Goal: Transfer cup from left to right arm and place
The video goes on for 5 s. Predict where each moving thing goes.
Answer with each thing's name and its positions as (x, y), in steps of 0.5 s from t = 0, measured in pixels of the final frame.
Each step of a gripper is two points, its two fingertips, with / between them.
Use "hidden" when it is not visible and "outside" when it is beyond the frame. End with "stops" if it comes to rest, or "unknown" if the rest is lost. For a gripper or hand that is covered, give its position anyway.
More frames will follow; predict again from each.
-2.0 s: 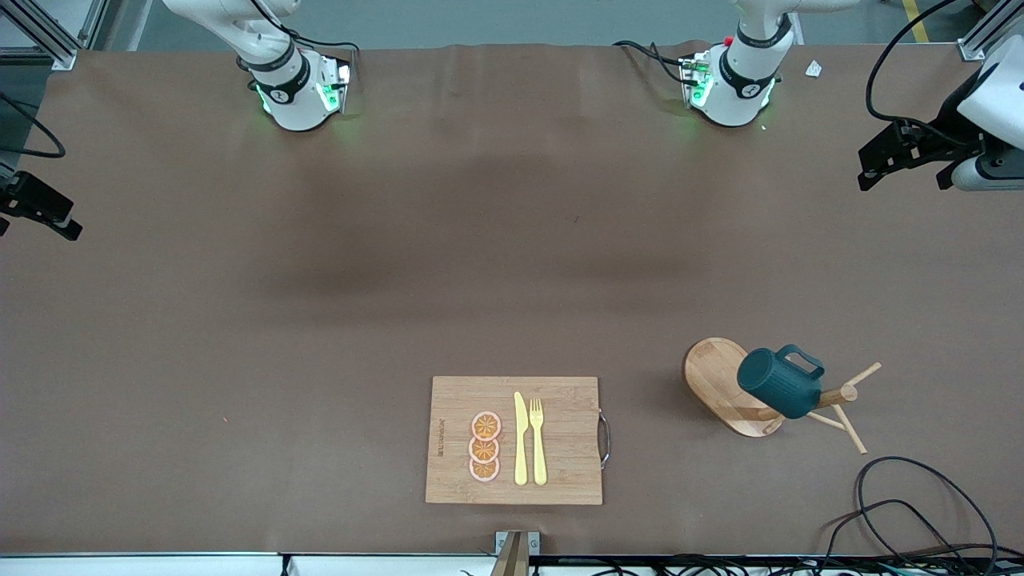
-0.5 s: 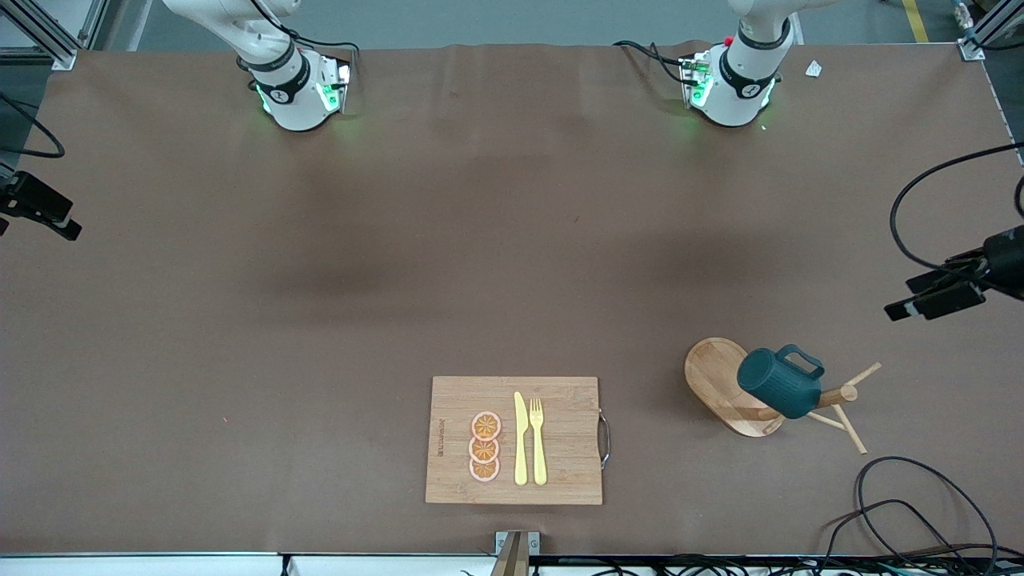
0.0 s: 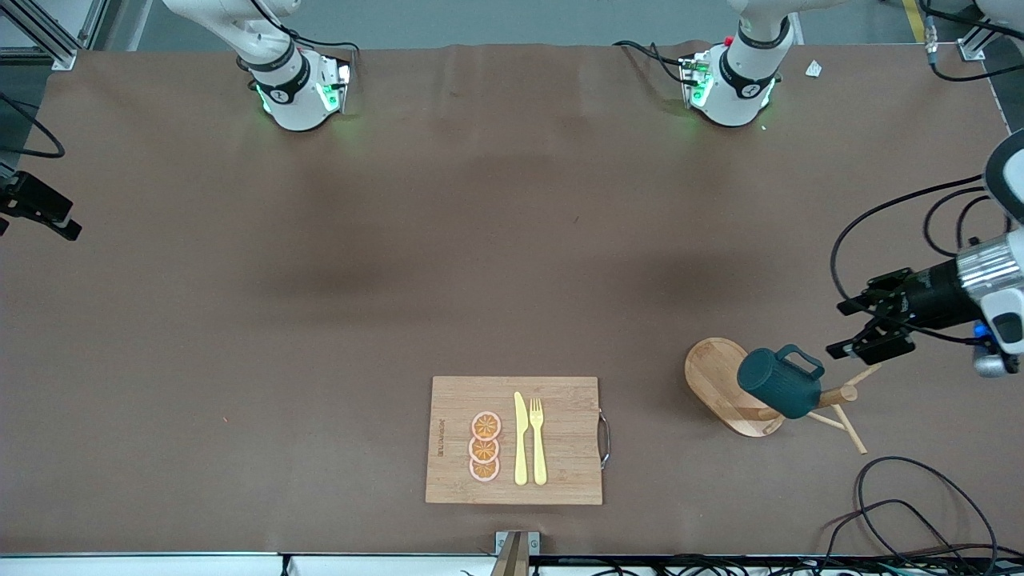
dark teal mug: (779, 382) (779, 382) (779, 382) (779, 382) (779, 382) (779, 382) (769, 382) (747, 379) (663, 349) (597, 326) (561, 316)
robot's left gripper: (829, 354)/(838, 313) (797, 369)/(804, 327) (791, 380)/(795, 336) (786, 390)/(787, 346) (781, 394)/(781, 350) (776, 399)/(776, 355) (769, 399)/(769, 361) (742, 399)/(745, 360) (646, 365)/(662, 328) (575, 334)/(602, 303) (531, 316)/(566, 295)

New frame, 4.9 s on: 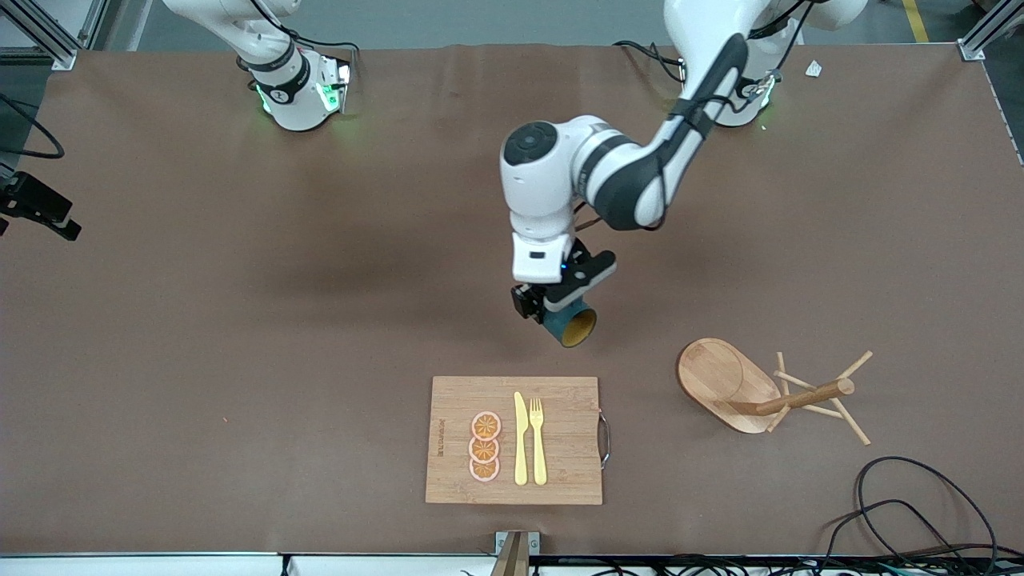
dark teal mug: (568, 318) (535, 308) (521, 305) (514, 299) (507, 296) stops
robot's left gripper: (538, 319)/(571, 296) (510, 312)/(546, 295) (499, 309)/(535, 295) (497, 306)/(532, 295) (489, 305)/(524, 297) (481, 286)/(519, 277) (464, 247)/(502, 233) (470, 240)/(512, 218) (545, 283)/(592, 255) (637, 304)/(691, 278) (748, 279)/(812, 263)
robot's right gripper: (6, 230)/(74, 234) (6, 230)/(74, 234) (6, 230)/(74, 234) (7, 230)/(75, 234) (7, 230)/(75, 234) (7, 230)/(75, 234) (9, 230)/(77, 234) (67, 247)/(130, 248) (184, 283)/(239, 289) (332, 289)/(379, 310) (447, 304)/(484, 333)

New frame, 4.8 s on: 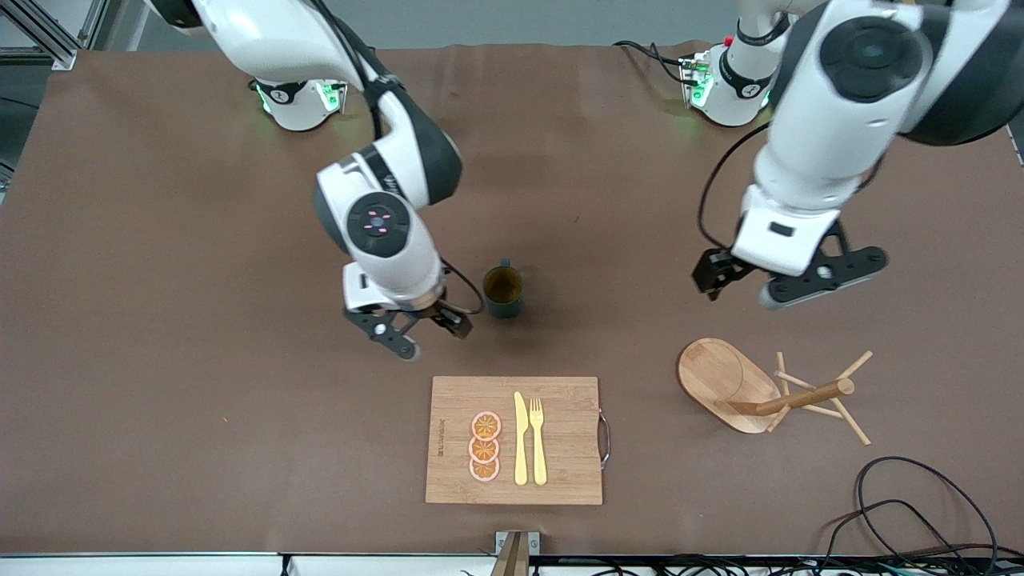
dark teal mug: (504, 290) (504, 290) (504, 290) (504, 290) (504, 290) hidden (246, 389) (219, 396) (227, 393) (235, 390) (235, 390)
robot's left gripper: (713, 294)/(773, 274) (816, 255)/(886, 248) (846, 214)/(915, 210) stops
robot's right gripper: (415, 303)/(455, 330) (482, 296)/(516, 324) (510, 286)/(543, 312) (509, 297)/(531, 311) (511, 305)/(513, 306) (406, 346)/(408, 346) (273, 383)/(275, 383) (224, 393)/(226, 392) (240, 387)/(243, 386) (210, 396)/(247, 390) (133, 374)/(190, 366)

